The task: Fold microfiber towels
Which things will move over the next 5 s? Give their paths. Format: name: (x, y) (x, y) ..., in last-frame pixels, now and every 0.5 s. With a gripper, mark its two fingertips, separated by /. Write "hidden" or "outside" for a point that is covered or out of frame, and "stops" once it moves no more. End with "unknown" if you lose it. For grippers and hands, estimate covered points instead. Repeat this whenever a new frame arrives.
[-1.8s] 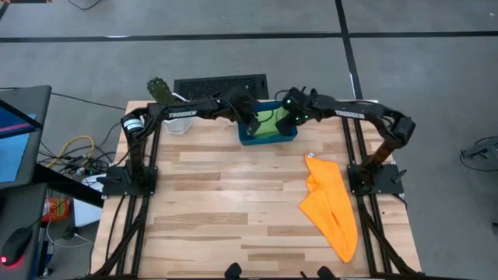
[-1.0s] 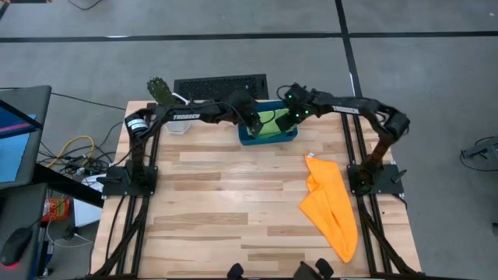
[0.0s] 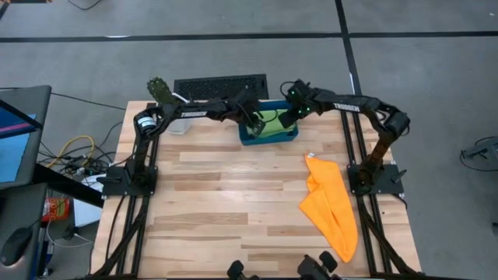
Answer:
orange microfiber towel: (331, 205) (331, 205) (331, 205) (331, 205) (331, 205) (331, 205) (331, 205) (330, 205) (323, 211) (315, 217) (308, 223)
robot's left gripper: (258, 123)/(258, 123) (267, 126)/(267, 126) (260, 177)/(260, 182) (272, 183)/(271, 194) (295, 202)/(291, 210) (293, 203)/(290, 211) (260, 194)/(257, 202) (252, 180)/(248, 190) (253, 178)/(250, 188) (267, 183)/(264, 193) (278, 190)/(273, 199)
robot's right gripper: (288, 116)/(290, 115) (311, 121)/(313, 119) (314, 181)/(319, 176) (325, 233)/(329, 227) (338, 248)/(342, 242) (326, 228)/(330, 222) (300, 212)/(304, 205) (297, 210)/(297, 209) (294, 232)/(294, 232) (309, 252)/(309, 252) (309, 261)/(309, 261)

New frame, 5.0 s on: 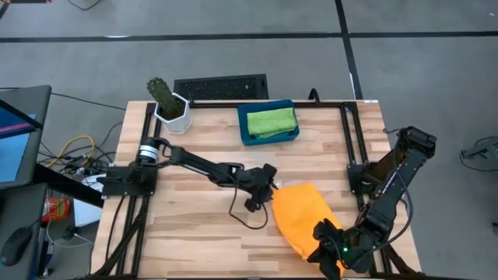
orange microfiber towel: (308, 223) (309, 223) (302, 217) (271, 187) (248, 151) (251, 168) (251, 211) (253, 208) (254, 206) stops
robot's left gripper: (278, 190)/(273, 199) (275, 189)/(271, 197) (264, 189)/(264, 189) (231, 161)/(231, 161) (203, 132)/(203, 132) (200, 165)/(200, 165) (198, 212)/(198, 212) (209, 189)/(209, 189) (214, 179)/(214, 179) (215, 176)/(217, 183) (214, 175)/(217, 185)
robot's right gripper: (309, 261)/(309, 261) (312, 263)/(312, 263) (304, 254)/(304, 254) (296, 194)/(296, 194) (302, 145)/(302, 144) (302, 189)/(302, 189) (294, 243)/(294, 243) (302, 221)/(302, 221) (302, 220)/(302, 218) (300, 221)/(303, 214) (286, 229)/(286, 219)

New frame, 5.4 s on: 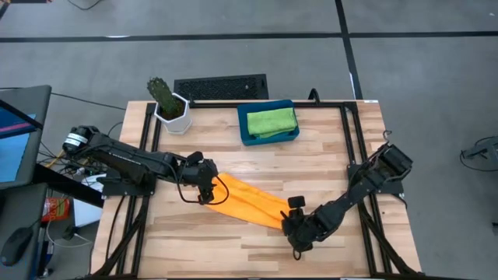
robot's left gripper: (213, 175)/(216, 185) (213, 175)/(216, 185) (208, 173)/(210, 183) (200, 176)/(202, 186) (210, 172)/(209, 182) (210, 177)/(209, 183) (205, 182)/(205, 182) (208, 178)/(208, 178) stops
robot's right gripper: (289, 227)/(288, 219) (287, 227)/(286, 220) (285, 220)/(283, 214) (287, 222)/(287, 222) (287, 223)/(287, 222) (287, 223)/(287, 222) (288, 220)/(288, 220) (289, 226)/(285, 220) (289, 222)/(284, 216) (286, 221)/(284, 218) (283, 219)/(280, 214)

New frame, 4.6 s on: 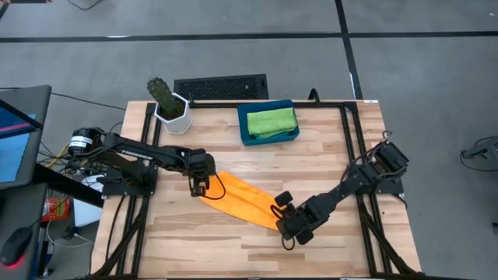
orange microfiber towel: (249, 202) (248, 202) (248, 201) (248, 201) (248, 201) (248, 201) (248, 201) (248, 201) (251, 188) (252, 154) (247, 158)
robot's left gripper: (208, 178)/(208, 178) (208, 178)/(208, 178) (210, 177)/(210, 177) (213, 176)/(213, 176) (213, 176)/(213, 176) (213, 176)/(213, 176) (213, 176)/(213, 176) (215, 175)/(215, 175) (210, 172)/(210, 172) (200, 134)/(200, 134) (194, 157)/(194, 157)
robot's right gripper: (285, 220)/(283, 217) (281, 217)/(279, 212) (279, 204)/(279, 198) (269, 203)/(270, 198) (285, 220)/(284, 214) (286, 216)/(284, 208) (290, 215)/(287, 209) (288, 211)/(287, 211) (282, 186)/(282, 186) (303, 127)/(303, 127) (296, 162)/(296, 162)

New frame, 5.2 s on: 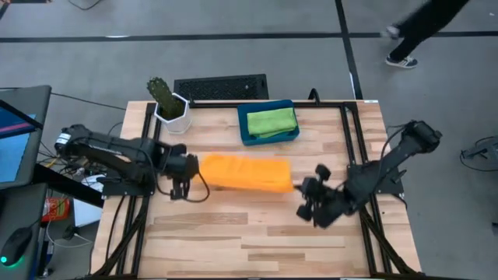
orange microfiber towel: (244, 173) (243, 180) (241, 188) stops
robot's left gripper: (190, 176)/(190, 176) (195, 192)/(195, 192) (194, 181)/(194, 181) (197, 175)/(197, 175) (199, 174)/(199, 174) (198, 172)/(199, 174) (203, 162)/(205, 170) (199, 152)/(202, 158) stops
robot's right gripper: (295, 185)/(295, 185) (292, 203)/(292, 203) (288, 186)/(288, 186) (288, 182)/(288, 181) (287, 178)/(287, 177) (286, 177)/(288, 174) (280, 173)/(284, 168) (282, 171)/(288, 165) (284, 176)/(289, 169) (285, 175)/(285, 174) (288, 176)/(288, 176)

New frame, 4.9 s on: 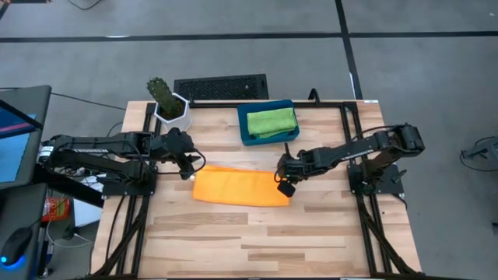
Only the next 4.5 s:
robot's left gripper: (198, 151)/(200, 157) (203, 156)/(205, 162) (211, 159)/(212, 165) (204, 163)/(203, 169) (207, 162)/(207, 167) (206, 170)/(207, 175) (208, 168)/(208, 168) (207, 169)/(207, 173) stops
robot's right gripper: (286, 176)/(286, 176) (293, 178)/(293, 178) (298, 179)/(300, 176) (292, 188)/(296, 180) stops

